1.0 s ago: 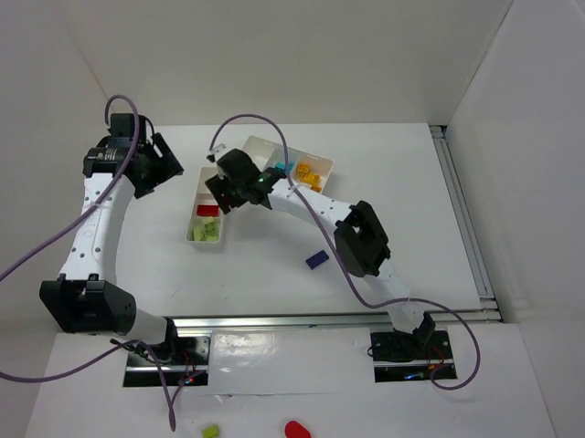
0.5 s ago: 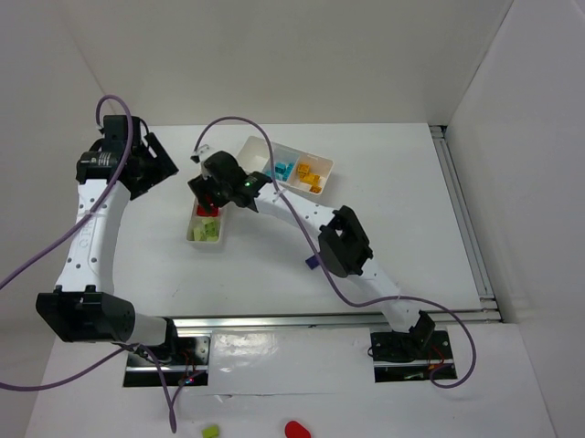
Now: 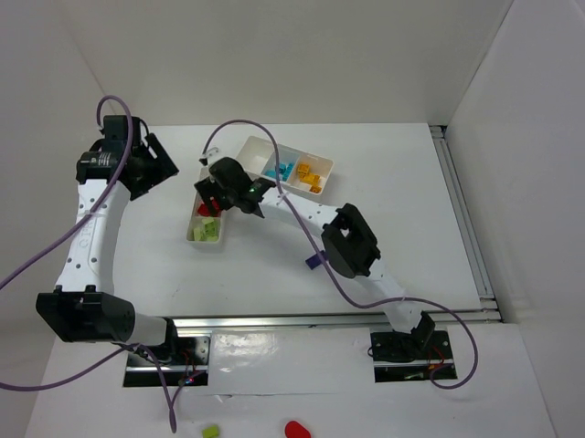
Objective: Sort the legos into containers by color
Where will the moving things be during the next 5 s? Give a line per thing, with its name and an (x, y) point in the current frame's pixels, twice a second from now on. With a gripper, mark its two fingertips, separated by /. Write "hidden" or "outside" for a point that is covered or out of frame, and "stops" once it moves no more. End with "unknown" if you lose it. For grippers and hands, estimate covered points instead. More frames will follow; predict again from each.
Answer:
dark blue lego brick: (317, 259) (317, 259) (317, 259) (314, 257) (308, 255) (257, 205) hidden (216, 176) (214, 183) stops
robot's right gripper: (208, 206)/(228, 194) (281, 205)/(307, 203) (308, 257)/(337, 258) (295, 262)/(322, 260) (301, 253)/(315, 252) (254, 206)/(263, 204) (223, 180)/(232, 177) (214, 176)/(222, 173) (206, 176)/(226, 169) (273, 152)/(305, 153) (378, 214)/(408, 224)

